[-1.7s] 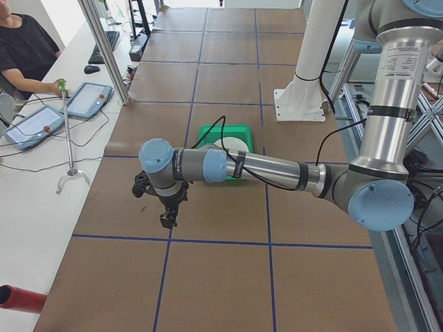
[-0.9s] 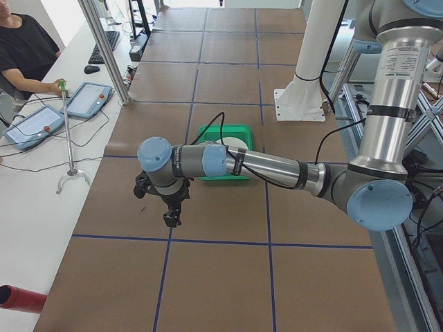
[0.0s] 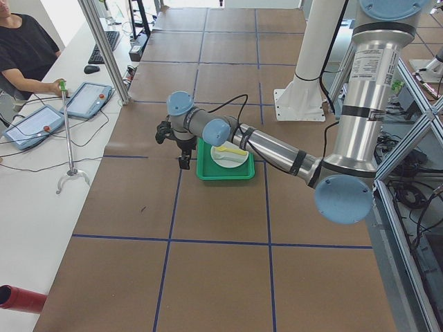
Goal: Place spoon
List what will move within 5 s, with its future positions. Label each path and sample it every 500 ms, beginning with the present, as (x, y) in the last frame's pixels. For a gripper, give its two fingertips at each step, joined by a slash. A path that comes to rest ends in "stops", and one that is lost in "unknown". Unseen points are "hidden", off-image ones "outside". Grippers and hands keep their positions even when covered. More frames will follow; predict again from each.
yellow plastic spoon: (230, 150) (230, 150) (230, 150) (230, 150) (230, 150) (230, 150) (230, 147) (228, 138) (226, 128) (226, 130) (227, 132)
black robot gripper: (183, 169)/(187, 168) (200, 159)/(202, 157) (213, 151)/(214, 149) (220, 152)/(220, 149) (225, 152)/(224, 149) (227, 151)/(226, 149) (229, 148)/(227, 146) (227, 139)/(225, 137) (225, 130)/(224, 129) (226, 132)/(224, 131) (226, 134)/(225, 132)

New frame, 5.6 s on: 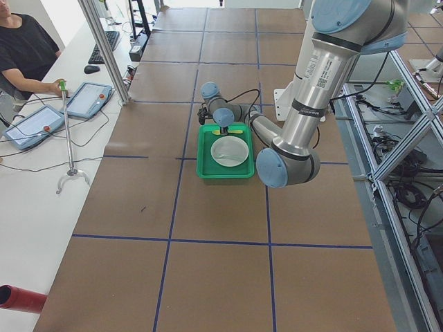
black robot gripper: (226, 134)/(224, 131) (218, 131)/(217, 129) (206, 135)/(206, 133) (188, 157)/(189, 154) (183, 191)/(185, 187) (181, 221)/(182, 217) (189, 232)/(190, 228) (189, 236)/(190, 232) (189, 240)/(190, 236) (189, 243)/(190, 239) (188, 243)/(189, 239)

